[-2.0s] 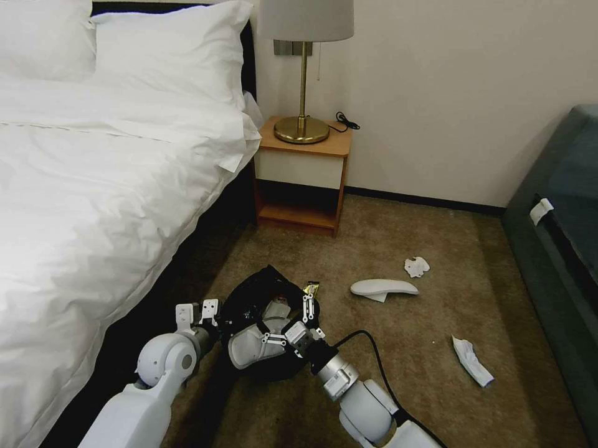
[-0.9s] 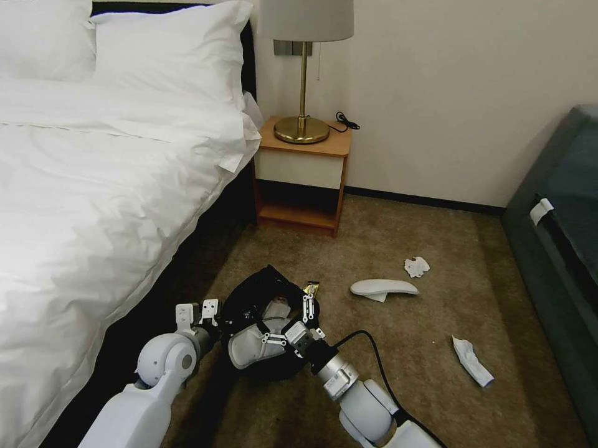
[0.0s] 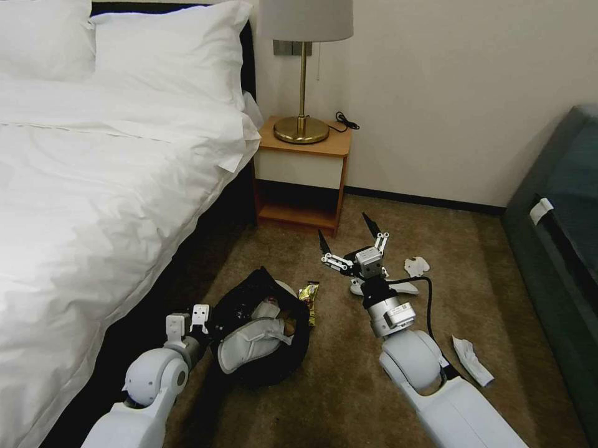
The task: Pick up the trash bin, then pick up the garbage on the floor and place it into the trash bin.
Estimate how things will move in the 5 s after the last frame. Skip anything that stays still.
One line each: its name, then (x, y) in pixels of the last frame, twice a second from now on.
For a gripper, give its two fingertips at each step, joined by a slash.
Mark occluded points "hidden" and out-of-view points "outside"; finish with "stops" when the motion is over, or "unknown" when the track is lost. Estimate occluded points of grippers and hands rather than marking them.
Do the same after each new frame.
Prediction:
trash bin with black liner: (260, 329) (260, 328) (260, 327) (261, 327) (261, 327) (260, 327) (258, 322) (260, 316) (262, 310) (262, 304) (254, 296)
robot's left gripper: (225, 320)/(225, 320) (225, 319)/(225, 319) (225, 317)/(226, 317) (226, 316)/(226, 316) (226, 316)/(226, 316) (226, 316)/(226, 316) (223, 309)/(223, 309) (224, 303)/(224, 303) (224, 303)/(224, 303) (223, 293)/(224, 293) (212, 286)/(212, 286)
robot's right gripper: (364, 215)/(320, 232) (363, 217)/(319, 234) (364, 215)/(321, 231) (364, 215)/(321, 231) (364, 215)/(321, 231) (373, 219)/(330, 232) (376, 220)/(334, 231) (383, 224)/(342, 234) (382, 232)/(344, 240) (379, 253)/(344, 259) (377, 261)/(344, 268)

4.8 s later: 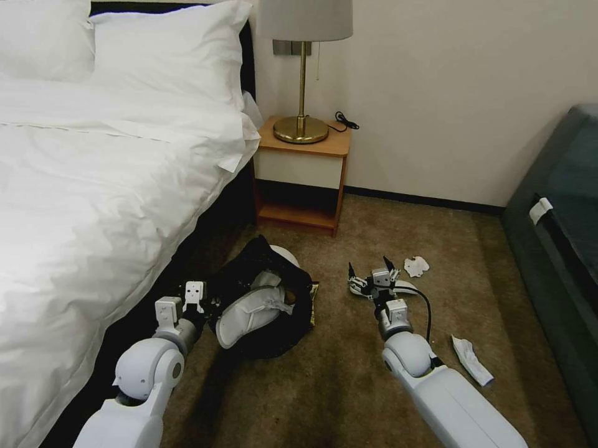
trash bin with black liner: (261, 300) (244, 291) (235, 287) (233, 288) (236, 292) (240, 296) (243, 301) (244, 305) (246, 310) stops
robot's left gripper: (220, 290)/(220, 290) (207, 284)/(207, 284) (195, 283)/(195, 283) (195, 285)/(195, 285) (198, 289)/(198, 289) (202, 291)/(202, 291) (204, 297)/(205, 297) (203, 300)/(203, 300) (206, 304)/(207, 304) stops
robot's right gripper: (383, 259)/(349, 265) (372, 263)/(339, 270) (346, 264)/(315, 273) (333, 273)/(304, 284) (325, 287)/(298, 299) (321, 288)/(294, 301) (319, 291)/(293, 304) (319, 290)/(293, 302) (320, 290)/(295, 300) (315, 297)/(290, 307) (319, 304)/(294, 313)

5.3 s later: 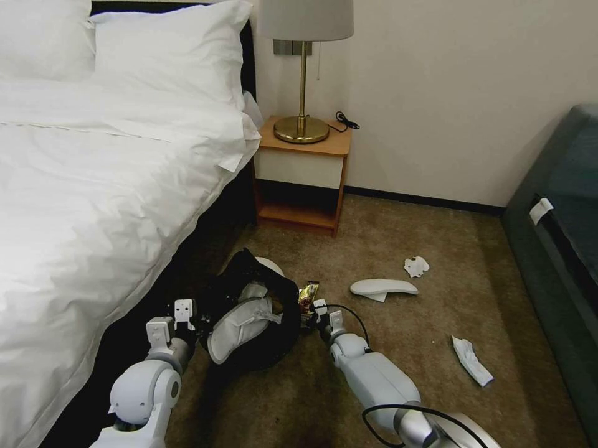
trash bin with black liner: (250, 313) (252, 315) (254, 315) (255, 317) (252, 317) (254, 316) (252, 316) (253, 315) (265, 322) (271, 334) (272, 343)
gold snack wrapper: (306, 306) (306, 306) (306, 306) (306, 305) (303, 303) (301, 301) (306, 293) (317, 284) (328, 270) (344, 240) (329, 225)
robot's left gripper: (209, 306)/(210, 306) (211, 308)/(211, 308) (212, 309)/(212, 309) (213, 311)/(213, 311) (211, 311)/(211, 311) (212, 310)/(213, 310) (212, 310)/(212, 310) (213, 308)/(213, 308) (229, 317)/(229, 317) (237, 328)/(237, 328) (237, 330)/(237, 330)
robot's right gripper: (321, 303)/(295, 310) (318, 308)/(293, 315) (317, 313)/(292, 320) (313, 315)/(294, 320) (306, 316)/(302, 317) (304, 316)/(304, 316) (315, 308)/(315, 308) (325, 296)/(325, 296) (336, 286)/(336, 286) (358, 256)/(358, 256) (342, 241)/(342, 241)

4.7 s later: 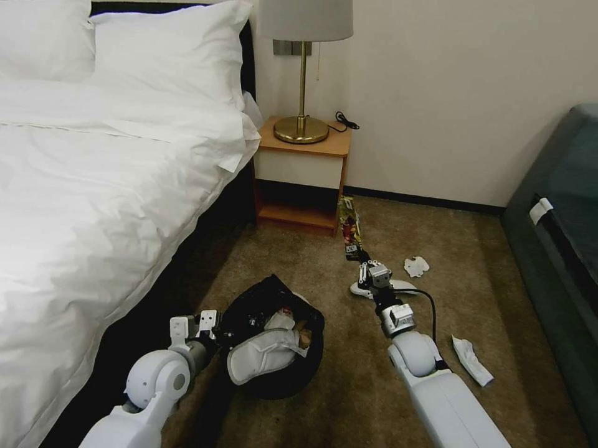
gold snack wrapper: (350, 228) (314, 223) (297, 255) (294, 275) (283, 277) (271, 281) (266, 291) (263, 297) (263, 300) (267, 306) (271, 315)
robot's right gripper: (358, 248)/(358, 248) (325, 247)/(325, 247) (315, 282)/(315, 283) (318, 298)/(318, 298) (303, 295)/(303, 295) (292, 304)/(292, 304) (285, 314)/(285, 314) (283, 319)/(283, 319) stops

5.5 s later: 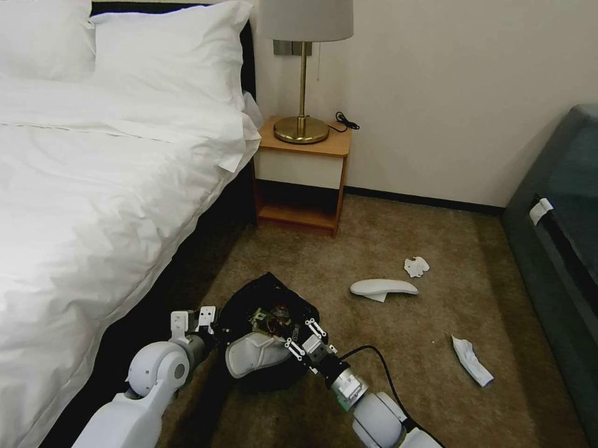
long white paper wrapper: (472, 362) (472, 362) (472, 362) (472, 362) (472, 362) (466, 362) (450, 362) (414, 362) (418, 362) hidden hidden
robot's right gripper: (292, 310)/(278, 324) (301, 301)/(271, 328) (305, 270)/(271, 299) (355, 230)/(313, 247) (383, 248)/(343, 253) (380, 269)/(343, 271) (379, 274)/(342, 277) (376, 271)/(339, 276) stops

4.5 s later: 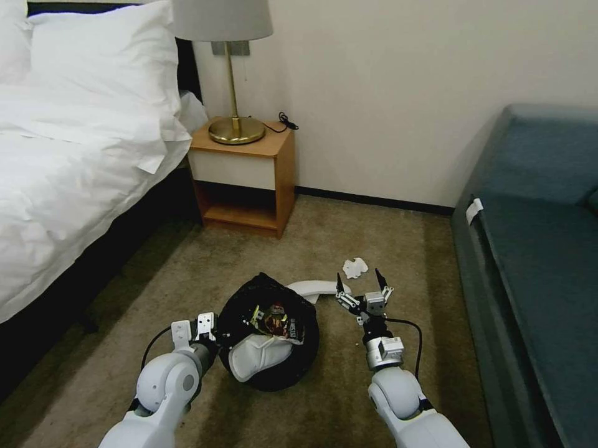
long white paper wrapper: hidden hidden hidden (392, 362) (392, 362) (392, 362) (392, 362) (392, 362) (390, 357) (389, 350) (387, 343)
robot's left gripper: (231, 331)/(231, 331) (231, 331)/(231, 331) (229, 328)/(229, 328) (231, 331)/(231, 331) (229, 334)/(229, 334) (230, 335)/(231, 335) (231, 336)/(231, 336) (230, 335)/(230, 335) (231, 336)/(231, 336) (230, 340)/(230, 340) (229, 343)/(229, 343)
robot's right gripper: (375, 271)/(338, 276) (375, 268)/(338, 273) (385, 286)/(350, 289) (403, 316)/(369, 320) (401, 328)/(368, 332) (406, 338)/(374, 341) (406, 347)/(375, 349) (408, 357)/(377, 359) (395, 355)/(382, 356) (389, 355)/(389, 355) (384, 336)/(384, 336)

